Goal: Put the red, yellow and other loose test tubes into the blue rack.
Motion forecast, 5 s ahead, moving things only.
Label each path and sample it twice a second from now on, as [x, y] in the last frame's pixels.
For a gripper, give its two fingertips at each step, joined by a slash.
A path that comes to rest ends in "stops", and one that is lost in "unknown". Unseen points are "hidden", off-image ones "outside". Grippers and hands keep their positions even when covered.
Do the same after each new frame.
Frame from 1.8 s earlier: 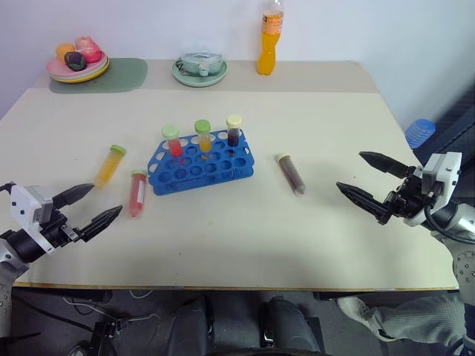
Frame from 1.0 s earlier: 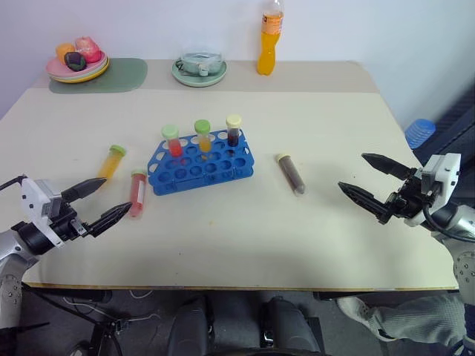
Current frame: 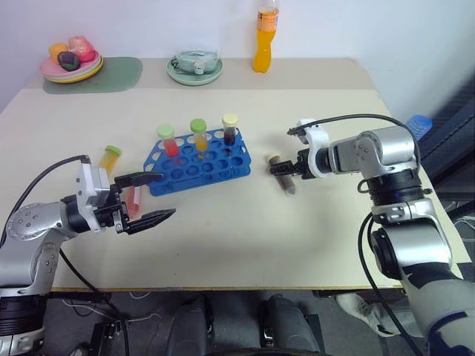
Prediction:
dark liquid test tube with cream cap: [282, 174] [287, 170] [285, 170] [259, 139] [239, 124] [232, 135] [230, 139] [230, 140] [230, 148] [232, 153] [235, 153]
yellow test tube with green cap: [105, 167] [99, 170] [99, 170] [101, 168] [101, 168] [98, 170] [96, 172] [95, 172] [95, 172] [98, 171] [101, 169]
left gripper: [164, 175]/[176, 210] [164, 185]/[176, 218] [160, 185]/[174, 219] [147, 174]/[167, 204] [136, 169]/[160, 195] [133, 168]/[160, 194] [134, 177]/[158, 206] [133, 187]/[153, 217] [130, 186]/[151, 216] [117, 175]/[144, 191] [103, 149]/[113, 154]
right gripper: [289, 165]/[270, 171] [287, 158]/[272, 164] [281, 153]/[265, 161] [262, 116]/[240, 125] [248, 101]/[224, 106] [242, 113]/[220, 116] [241, 118]/[219, 120] [240, 119]/[219, 121] [236, 120]/[213, 131] [250, 139]/[228, 162] [273, 145]/[258, 180]

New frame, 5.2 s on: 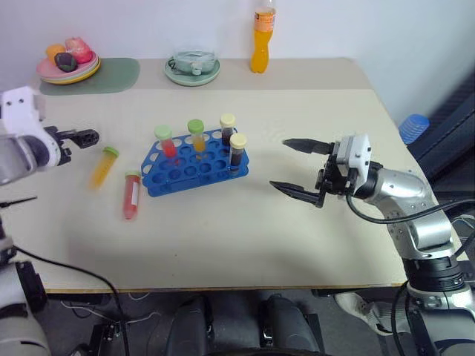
dark liquid test tube with cream cap: [236, 154] [243, 153] [243, 152] [243, 152] [243, 152] [244, 154] [244, 154] [244, 154] [248, 154] [246, 154] [243, 154]
yellow test tube with green cap: [103, 168] [109, 164] [108, 163] [114, 164] [117, 168] [171, 140] [204, 147] [216, 147] [220, 152] [215, 160] [212, 161]
red test tube with pale green cap: [131, 195] [137, 192] [136, 191] [136, 191] [137, 191] [138, 193] [138, 193] [138, 193] [143, 191] [142, 192] [140, 193]
left gripper: [99, 136]/[95, 139] [120, 141]/[116, 142] [127, 155]/[106, 155] [127, 160]/[109, 158] [130, 164]/[113, 161] [165, 131]/[180, 134] [198, 137]/[214, 144] [211, 137]/[226, 144] [215, 142]/[238, 159] [183, 103]/[214, 123] [154, 115]/[169, 122]
right gripper: [282, 142]/[269, 182] [262, 140]/[258, 185] [266, 144]/[260, 188] [272, 143]/[264, 185] [281, 153]/[269, 191] [293, 161]/[280, 196] [308, 164]/[293, 199] [314, 163]/[298, 198] [317, 158]/[300, 194] [306, 163]/[291, 197] [293, 166]/[281, 202]

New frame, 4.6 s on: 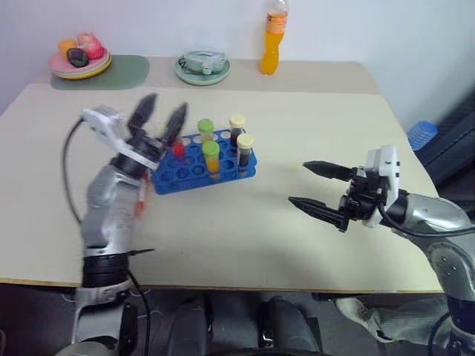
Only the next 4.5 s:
red test tube with pale green cap: [140, 193] [139, 193] [139, 193] [138, 193] [137, 192] [127, 196] [132, 164] [165, 150] [182, 160] [179, 166]
left gripper: [156, 93]/[186, 103] [153, 120]/[165, 127] [151, 147]/[145, 151] [149, 171]/[130, 172] [148, 179]/[130, 178] [137, 183]/[122, 183] [129, 152]/[138, 154] [155, 140]/[177, 144] [172, 149]/[197, 159] [168, 154]/[203, 171]
right gripper: [303, 164]/[288, 198] [290, 167]/[279, 204] [277, 170]/[270, 209] [268, 171]/[264, 212] [272, 167]/[267, 208] [270, 167]/[265, 207] [276, 167]/[271, 206] [288, 166]/[280, 204] [294, 163]/[284, 201] [295, 159]/[285, 197]

